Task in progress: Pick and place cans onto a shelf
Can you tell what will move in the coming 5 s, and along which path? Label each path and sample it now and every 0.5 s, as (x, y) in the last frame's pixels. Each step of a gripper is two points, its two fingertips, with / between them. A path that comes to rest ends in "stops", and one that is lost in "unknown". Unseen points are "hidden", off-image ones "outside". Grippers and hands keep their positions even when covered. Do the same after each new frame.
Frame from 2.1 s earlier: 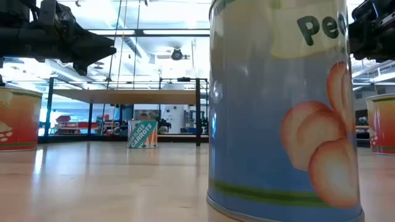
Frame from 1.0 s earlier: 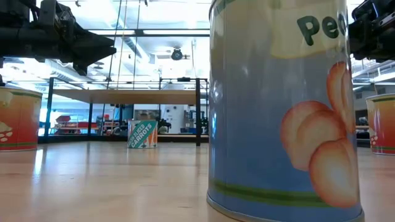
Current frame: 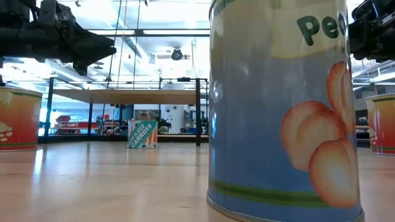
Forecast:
corn can: (15, 119) (15, 119) (15, 119) (15, 119) (15, 119) (15, 119) (15, 119) (16, 119) (19, 120) (47, 96) (91, 56)
robot's left gripper: (116, 51)/(114, 44) (116, 51)/(114, 44) (116, 51)/(114, 44) (116, 51)/(114, 43) (115, 27)/(110, 16) (72, 45)/(69, 36) (11, 76)/outside (12, 94)/outside (37, 108)/(5, 100) (41, 95)/(20, 87) (98, 42)/(101, 33)

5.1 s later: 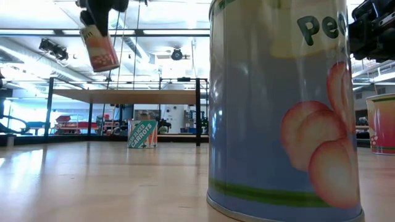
corn can: (100, 48) (83, 64) (85, 71) (91, 74) (101, 78) stops
robot's left gripper: (99, 45)/(104, 38) (84, 60)/(93, 56) (85, 65)/(92, 64) (89, 71)/(102, 69) (100, 76)/(114, 75) (96, 78)/(112, 77) (97, 78)/(112, 77) (97, 78)/(113, 77) (98, 69)/(116, 70) (140, 19)/(152, 9) outside
robot's right gripper: (314, 35)/(313, 36) (314, 35)/(313, 36) (312, 33)/(312, 34) (315, 18)/(314, 19) (317, 10)/(316, 12) (316, 14)/(315, 15) (316, 15)/(315, 17) (315, 16)/(315, 17) (315, 16)/(314, 18) (302, 36)/(302, 36) (319, 47)/(318, 48)

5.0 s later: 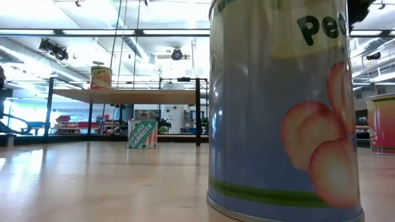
corn can: (389, 124) (389, 124) (390, 124) (391, 124) hidden (156, 97) (145, 115) (144, 118) (144, 118) (149, 118) (155, 117)
robot's left gripper: outside (164, 9)/outside (117, 11)/outside (47, 31)/outside (38, 27)/outside (31, 26)/outside (77, 16)/outside (117, 57)/(86, 43) (133, 94)/(114, 89) (151, 108)/(134, 99) (162, 105)/(149, 92)
robot's right gripper: (319, 47)/(318, 48) (362, 79)/(370, 83) (379, 103)/(388, 102) (371, 95)/(372, 95) (235, 53)/(235, 53) (174, 77)/(174, 77) (170, 80)/(158, 77) outside/(261, 9) outside (335, 14)/(309, 32) (333, 44)/(303, 59)

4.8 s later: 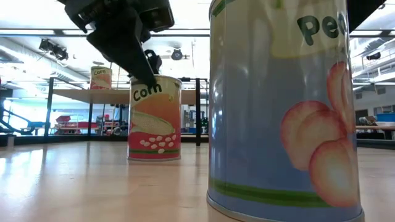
corn can: (155, 118) (154, 117) (114, 57) (86, 56) (85, 65) (85, 69) (85, 73) stops
robot's left gripper: (166, 99)/(154, 84) (164, 102)/(153, 93) (113, 39)/(114, 33) (78, 51)/(91, 54) (76, 59)/(92, 62) (76, 66)/(95, 67) (76, 67)/(97, 67) (75, 67)/(96, 67) (77, 68)/(96, 67) (74, 68)/(95, 66) (66, 49)/(87, 43)
robot's right gripper: (335, 43)/(306, 59) (329, 42)/(302, 57) (303, 46)/(285, 56) (283, 52)/(270, 59) (288, 48)/(273, 57) (291, 47)/(275, 56) (289, 45)/(273, 54) (296, 43)/(277, 55) (296, 43)/(277, 55) (299, 42)/(279, 55) (283, 40)/(267, 52)

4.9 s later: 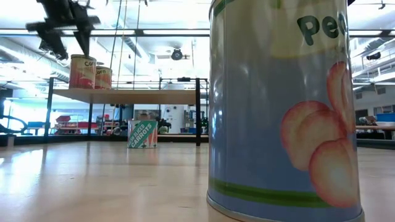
robot's left gripper: (66, 58)/(88, 55) (89, 23)/outside (104, 8)/outside (85, 28)/outside (63, 46)/(33, 13) (64, 46)/(34, 13) (64, 46)/(34, 13) (66, 44)/(36, 10) (66, 44)/(36, 10) (66, 44)/(36, 10) (74, 43)/(47, 12)
robot's right gripper: (299, 42)/(279, 55) (197, 11)/(197, 23) outside (195, 27)/(198, 35) (201, 0)/(204, 7) outside/(202, 6) (196, 12)/(203, 20) (185, 26)/(192, 33) (183, 25)/(190, 33) outside/(187, 4) outside

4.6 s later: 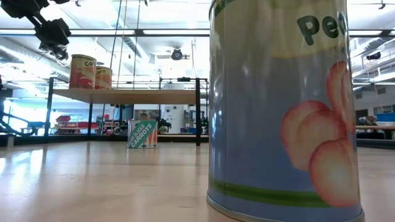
blue peaches can: (282, 104) (277, 98) (271, 92) (267, 92) (268, 117) (254, 120) (217, 91) (180, 62) (168, 59) (171, 74) (176, 77)
robot's left gripper: (66, 44)/(36, 10) (76, 41)/(51, 10) (87, 26)/outside (87, 25)/outside (87, 26)/outside (89, 25)/outside (93, 28)/outside (105, 8)/outside (106, 6)/outside (105, 9)/outside (104, 12)/outside
robot's right gripper: outside outside outside/(212, 26) outside/(194, 37) (330, 58)/(226, 67) (327, 183)/(206, 153) (237, 61)/(179, 71) (140, 14)/(152, 23) (145, 53)/(159, 58) (153, 65)/(169, 70) (163, 65)/(177, 70)

